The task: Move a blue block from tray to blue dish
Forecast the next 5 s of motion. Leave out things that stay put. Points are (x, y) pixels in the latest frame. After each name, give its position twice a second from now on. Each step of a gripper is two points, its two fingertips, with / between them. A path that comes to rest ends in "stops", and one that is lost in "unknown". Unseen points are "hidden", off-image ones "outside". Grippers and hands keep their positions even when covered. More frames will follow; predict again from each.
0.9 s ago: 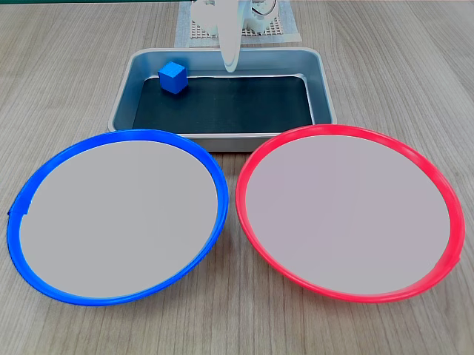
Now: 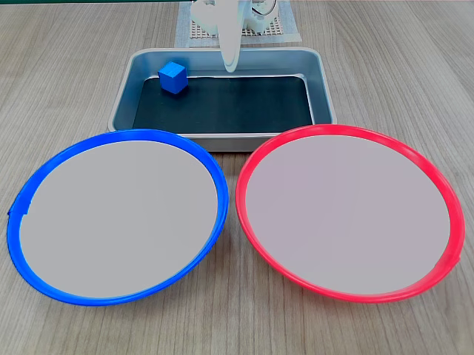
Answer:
blue block: (173, 78) (173, 78) (173, 78) (173, 78) (173, 78) (173, 79) (152, 136) (132, 193) (127, 217) (133, 217) (133, 217)
white robot gripper: (230, 72)/(232, 68) (202, 66)/(209, 60) (174, 60)/(186, 51) (146, 54)/(163, 43) (154, 68)/(172, 55) (163, 82)/(181, 67) (129, 111)/(152, 100) (94, 139)/(124, 134) (141, 113)/(160, 110) (223, 64)/(225, 61) (228, 68)/(229, 64)

